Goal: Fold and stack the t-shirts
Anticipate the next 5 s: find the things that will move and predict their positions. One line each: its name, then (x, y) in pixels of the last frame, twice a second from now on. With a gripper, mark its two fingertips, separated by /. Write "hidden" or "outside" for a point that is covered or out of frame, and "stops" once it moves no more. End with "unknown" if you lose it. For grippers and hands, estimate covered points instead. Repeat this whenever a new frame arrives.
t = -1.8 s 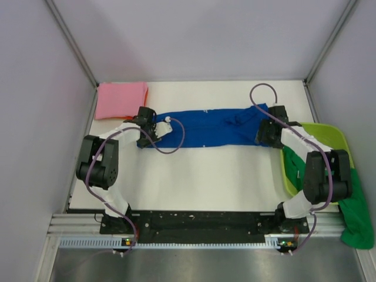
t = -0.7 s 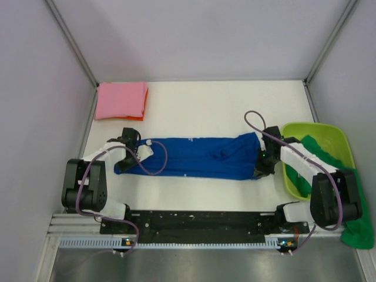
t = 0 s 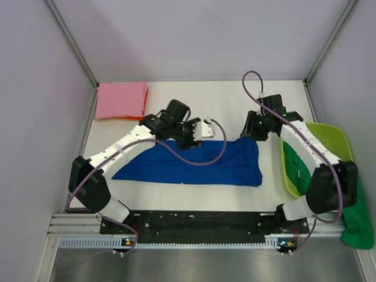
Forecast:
blue printed t-shirt: (192, 163) (192, 163) (192, 163) (192, 161) (192, 160) (195, 161) (199, 162) (199, 162) (188, 147) (182, 148) (182, 144)
robot's left gripper: (193, 135)/(194, 147) (217, 152)/(217, 160) (216, 151)/(216, 151) (205, 143)/(205, 143) (194, 137)/(201, 143) (150, 152)/(156, 159) (123, 144)/(131, 149) (129, 149)/(133, 152) (127, 160)/(127, 160) (129, 177)/(129, 178) (130, 172)/(134, 176)
robot's right gripper: (241, 137)/(249, 139) (237, 142)/(239, 142) (242, 142)/(242, 142) (246, 142)/(247, 143) (244, 164)/(255, 165) (257, 174)/(258, 174) (254, 145)/(262, 146) (249, 155)/(254, 156) (234, 118)/(236, 118) (242, 119)/(248, 119) (232, 111)/(235, 111)

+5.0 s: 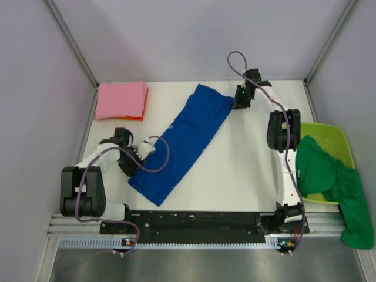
blue printed t-shirt: (182, 144) (189, 143) (194, 143) (195, 143) (196, 141) (198, 131) (198, 125) (199, 124) (199, 124) (199, 125) (199, 134)
robot's left gripper: (133, 172)/(136, 176) (165, 184)/(165, 190) (160, 189)/(157, 202) (163, 190)/(160, 200) (164, 197)/(164, 197) (172, 152)/(172, 152) (179, 126)/(179, 126) (173, 114)/(177, 119) (172, 126)/(174, 137) (175, 151)/(175, 161) (174, 157)/(174, 157)
robot's right gripper: (231, 108)/(234, 109) (226, 101)/(234, 101) (207, 185)/(203, 170) (198, 206)/(194, 199) (206, 203)/(206, 203) (212, 162)/(212, 161) (216, 136)/(216, 136) (219, 128)/(222, 120) (212, 148)/(213, 135) (212, 161)/(212, 158) (214, 162)/(214, 161)

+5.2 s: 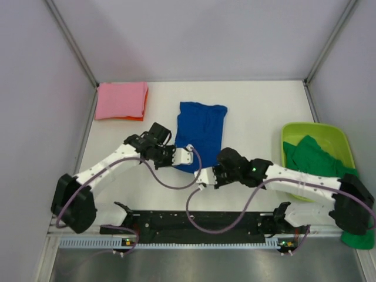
blue printed t-shirt: (200, 137) (198, 159) (199, 156) (200, 148) (199, 144) (199, 144) (202, 144) (204, 143) (197, 137) (171, 114) (151, 98)
robot's left gripper: (171, 165)/(171, 165) (167, 171)/(167, 171) (181, 132)/(181, 132) (188, 124)/(189, 125) (172, 105)/(180, 117) (182, 134)/(184, 137) (177, 138)/(183, 142) (179, 142)/(189, 142) (187, 142)/(187, 142) (157, 102)/(157, 102) (140, 94)/(140, 94)
robot's right gripper: (214, 175)/(214, 174) (220, 178)/(220, 177) (229, 143)/(230, 142) (232, 137)/(232, 136) (243, 119)/(249, 117) (211, 153)/(211, 153) (220, 154)/(223, 154) (221, 140)/(237, 141) (223, 137)/(240, 136) (227, 140)/(245, 138) (231, 140)/(249, 137)

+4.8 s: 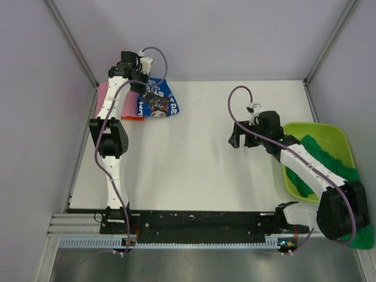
blue printed t-shirt: (157, 99) (143, 98) (138, 92) (126, 91) (126, 97) (123, 97) (123, 97) (120, 98) stops
robot's left gripper: (145, 93)/(145, 93) (134, 88)/(134, 88) (125, 81)/(125, 81) (109, 81)/(109, 81) (106, 92)/(106, 92) (102, 94)/(102, 94) (91, 90)/(105, 94) (139, 83)/(147, 88) (134, 86)/(140, 88) (132, 84)/(136, 86) (136, 86)/(140, 88)
robot's right gripper: (230, 141)/(248, 138) (232, 142)/(250, 139) (233, 144)/(252, 141) (233, 145)/(252, 142) (234, 146)/(252, 142) (234, 147)/(253, 143) (234, 147)/(253, 143) (234, 149)/(253, 145) (235, 151)/(253, 146) stops

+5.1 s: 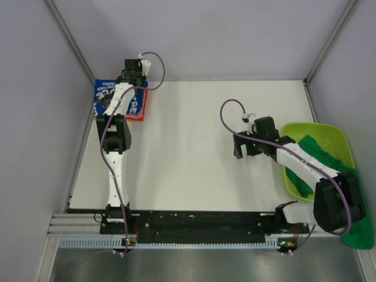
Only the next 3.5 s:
robot's left gripper: (137, 89)/(137, 89) (138, 87)/(138, 87) (143, 88)/(143, 88) (143, 93)/(156, 99) (139, 108)/(155, 117) (139, 154)/(155, 163) (136, 145)/(154, 152) (136, 146)/(154, 153)
robot's right gripper: (235, 153)/(253, 148) (235, 153)/(253, 148) (235, 153)/(253, 148) (234, 154)/(252, 148) (238, 150)/(257, 145) (246, 156)/(266, 154) (250, 154)/(271, 153) (250, 154)/(271, 153)

